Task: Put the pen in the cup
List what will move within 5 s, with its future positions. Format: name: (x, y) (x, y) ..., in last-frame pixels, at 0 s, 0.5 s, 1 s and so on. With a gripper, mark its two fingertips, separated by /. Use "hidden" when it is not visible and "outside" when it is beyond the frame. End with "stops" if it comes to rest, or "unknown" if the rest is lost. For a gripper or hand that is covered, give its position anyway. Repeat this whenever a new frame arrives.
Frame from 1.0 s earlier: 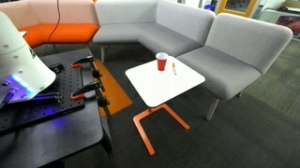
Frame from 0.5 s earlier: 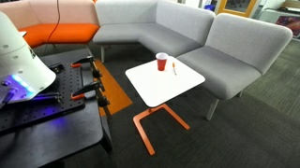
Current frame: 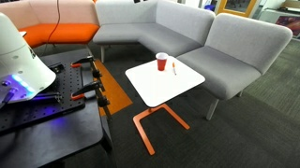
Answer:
pen with orange cap: (174, 69) (174, 69) (174, 69) (174, 69) (174, 69) (174, 69) (174, 69) (174, 69) (176, 68) (180, 67) (185, 60)
gripper: (139, 2)/(146, 0) (159, 29)/(169, 26) (164, 41)/(175, 38) (167, 44)/(179, 41) (169, 56)/(184, 55) (170, 64)/(185, 66) (172, 69)/(186, 70) (172, 71)/(185, 72) (176, 73)/(182, 73) (181, 73)/(183, 73) (188, 64)/(190, 64)

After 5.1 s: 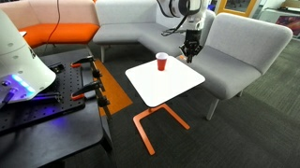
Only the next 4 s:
pen with orange cap: (186, 59) (177, 54) (172, 52) (169, 53) (166, 55) (166, 56) (166, 56) (163, 58) (163, 60)
gripper: (188, 62)/(190, 62) (182, 54)/(183, 54) (178, 50)/(179, 50) (174, 51)/(176, 51) (172, 54)/(173, 54) (172, 51)/(173, 51) (173, 52)/(174, 52) (169, 52)/(176, 51) (170, 45)/(182, 42)

